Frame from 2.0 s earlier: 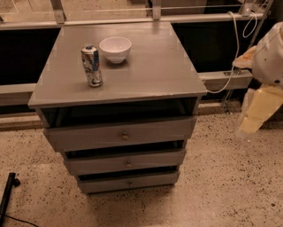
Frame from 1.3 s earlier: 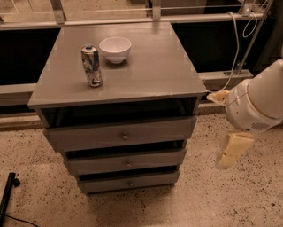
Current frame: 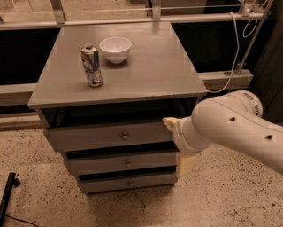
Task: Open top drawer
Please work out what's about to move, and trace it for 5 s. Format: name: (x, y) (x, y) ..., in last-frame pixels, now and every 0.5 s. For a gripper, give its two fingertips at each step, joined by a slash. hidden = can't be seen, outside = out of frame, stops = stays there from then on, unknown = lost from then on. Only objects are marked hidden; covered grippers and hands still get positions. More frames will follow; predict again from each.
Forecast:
grey wooden drawer: (121, 121) (121, 121) (121, 121) (121, 121) (121, 121) (121, 122) (121, 126) (122, 128) stops
robot gripper: (163, 120)/(179, 176) (151, 118)/(169, 168) (150, 111)/(166, 156) (151, 107)/(166, 149) (155, 110)/(165, 147) (158, 115)/(165, 146) (159, 121)/(165, 147) (162, 125)/(168, 152) (164, 123)/(175, 163) (163, 119)/(178, 168) (158, 116)/(174, 160)

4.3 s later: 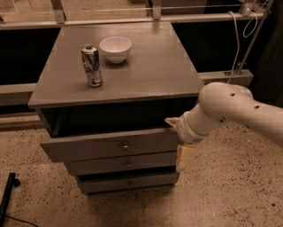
grey wooden drawer: (122, 128) (122, 128) (122, 128) (122, 129) (122, 131) (122, 132) (122, 133) (122, 133) (122, 137) (122, 144) (122, 151)
robot gripper: (165, 120)/(179, 171) (160, 117)/(175, 163) (154, 115)/(170, 157) (155, 127)/(166, 158) (156, 134)/(165, 159) (156, 133)/(168, 162) (155, 125)/(172, 167) (158, 131)/(170, 164) (159, 138)/(171, 165) (159, 146)/(173, 169) (159, 154)/(176, 173)

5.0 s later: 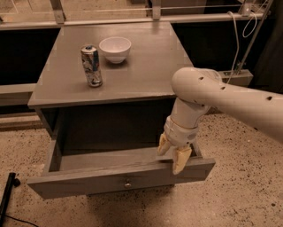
grey wooden drawer: (122, 151) (122, 151) (122, 151) (122, 151) (122, 151) (122, 153) (122, 155) stops
robot gripper: (159, 154)/(176, 173) (163, 150)/(168, 155) (162, 144)/(164, 146) (162, 144)/(164, 146) (163, 150)/(165, 152) (160, 157)/(163, 159) (158, 164)/(161, 166) (158, 166)/(160, 168) (155, 166)/(157, 168) (140, 167)/(142, 170) (125, 168)/(127, 171)

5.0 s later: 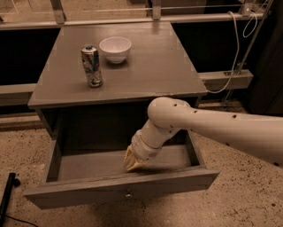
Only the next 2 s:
grey wooden drawer: (122, 157) (122, 157) (122, 158) (123, 162) (123, 167)
robot gripper: (125, 168)/(127, 171) (119, 169)/(122, 173) (119, 174)/(122, 178) (121, 179)/(124, 183) (125, 184)/(128, 188)

